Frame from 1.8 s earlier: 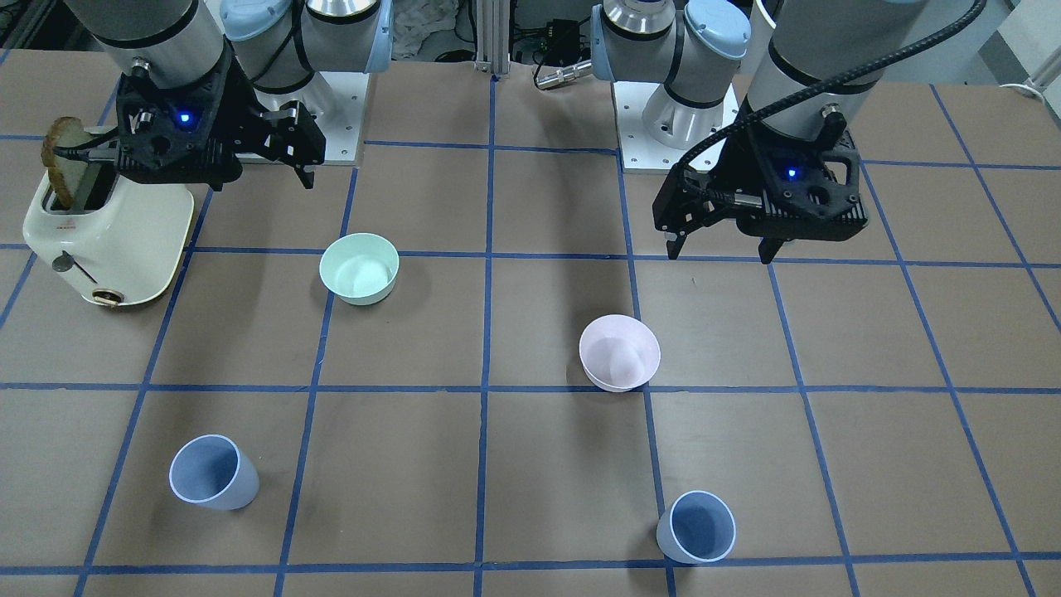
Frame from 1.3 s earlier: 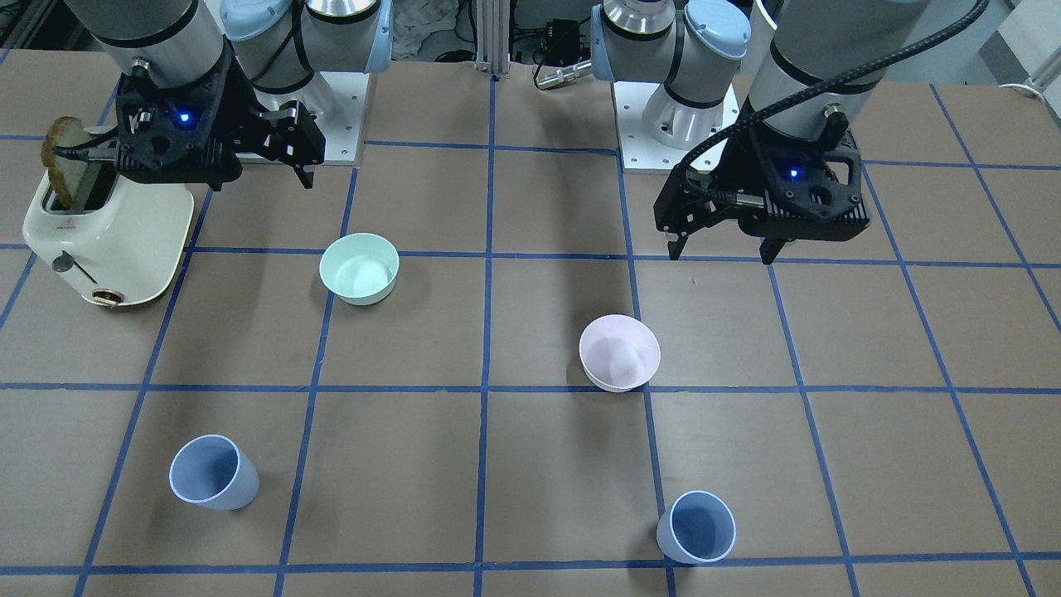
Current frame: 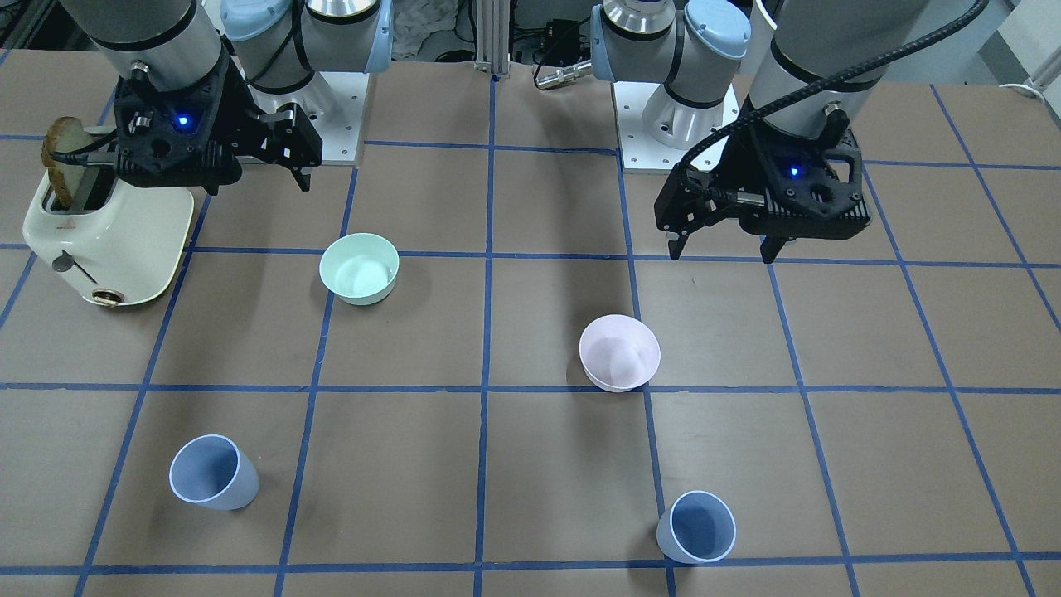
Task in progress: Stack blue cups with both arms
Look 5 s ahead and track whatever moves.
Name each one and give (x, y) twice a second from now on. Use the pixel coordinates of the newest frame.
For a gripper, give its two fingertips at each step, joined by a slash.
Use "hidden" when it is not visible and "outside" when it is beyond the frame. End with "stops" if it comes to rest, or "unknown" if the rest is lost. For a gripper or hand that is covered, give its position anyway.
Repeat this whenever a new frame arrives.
blue cup: (696, 529) (696, 529) (696, 529) (696, 529) (696, 529) (696, 529) (696, 529) (696, 529) (696, 529) (667, 510) (611, 473)
robot's left gripper: (759, 258)/(676, 254) (759, 258)/(676, 254) (759, 258)/(676, 254) (760, 258)/(676, 254) (756, 281)/(674, 279) (749, 375)/(669, 376) (724, 486)/(650, 488) (720, 527)/(647, 528) (704, 533)/(649, 534) (678, 541)/(668, 541) (643, 523)/(639, 523)
robot's right gripper: (305, 187)/(222, 190) (304, 189)/(221, 193) (305, 189)/(222, 193) (302, 198)/(220, 201) (292, 207)/(210, 208) (276, 250)/(190, 251) (207, 346)/(123, 341) (191, 468)/(109, 465) (198, 488)/(119, 488) (214, 461)/(141, 460) (224, 457)/(153, 457)

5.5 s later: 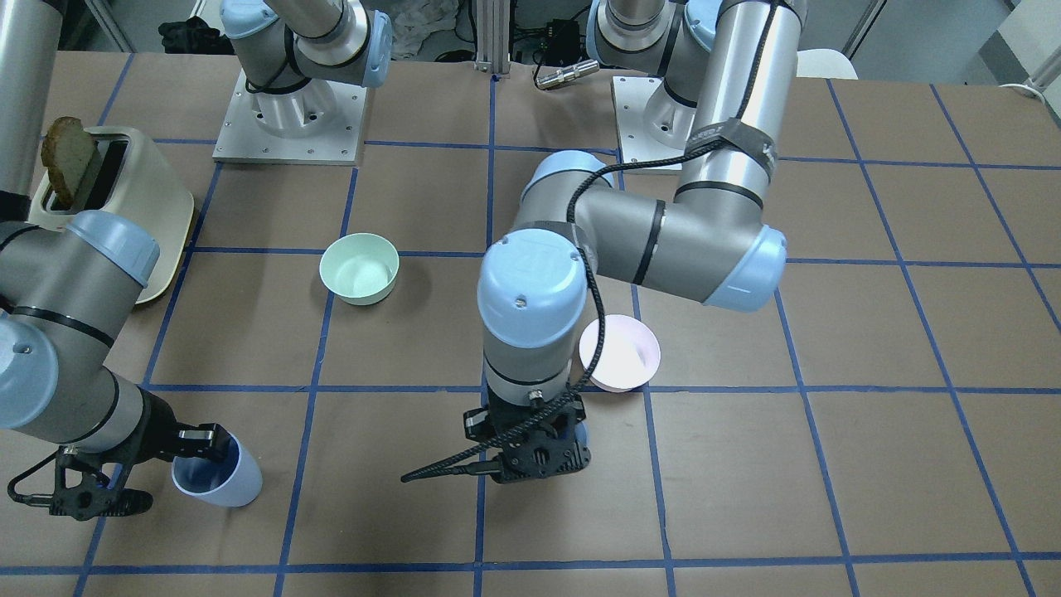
blue cup: (217, 471) (223, 449) (216, 443) (224, 434) (314, 400) (403, 366) (452, 356) (478, 360) (494, 369) (494, 385) (494, 400)
blue cup: (554, 434) (507, 415) (500, 414) stops
robot's left gripper: (529, 450)/(526, 451) (483, 420)/(480, 421) (477, 430)/(473, 431) (474, 431)/(471, 432) (525, 396)/(478, 414) (637, 271)/(559, 293) (727, 200)/(652, 213) (746, 232)/(668, 245) (743, 233)/(666, 244) (752, 227)/(676, 239) (755, 226)/(679, 239)
robot's right gripper: (225, 453)/(174, 453) (205, 449)/(199, 449) (191, 447)/(187, 447) (190, 442)/(185, 442) (238, 422)/(233, 422) (357, 365)/(352, 365) (459, 349)/(455, 349) (467, 355)/(463, 355) (467, 362)/(463, 361) (470, 372)/(464, 371) (479, 374)/(453, 369)

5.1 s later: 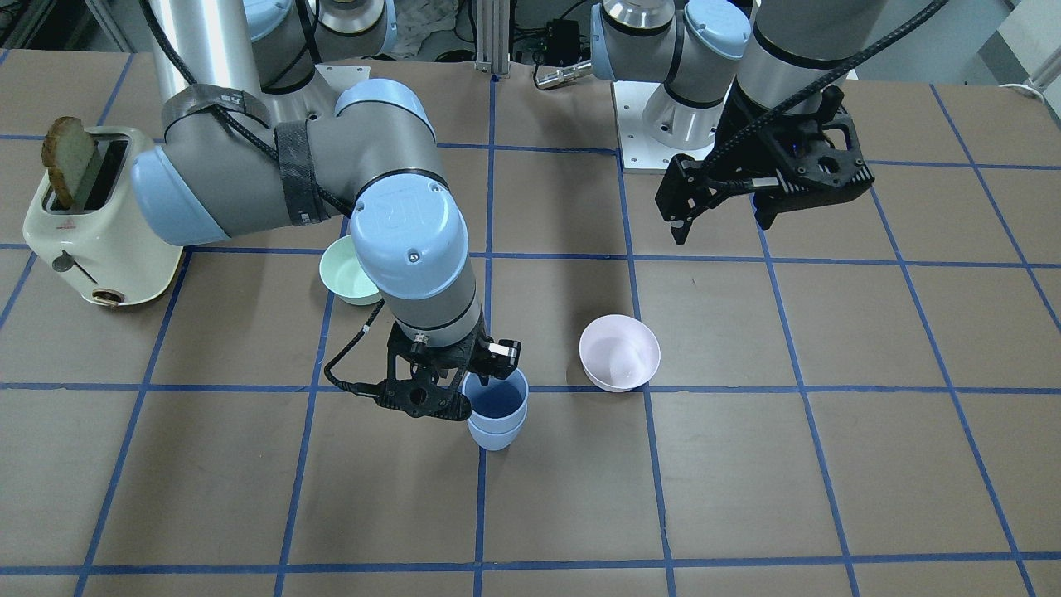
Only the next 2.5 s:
robot's right gripper: (481, 374)/(451, 369) (460, 380)/(388, 367) (364, 323)/(281, 315) (292, 263)/(205, 256) (293, 228)/(207, 221) (295, 225)/(210, 218)

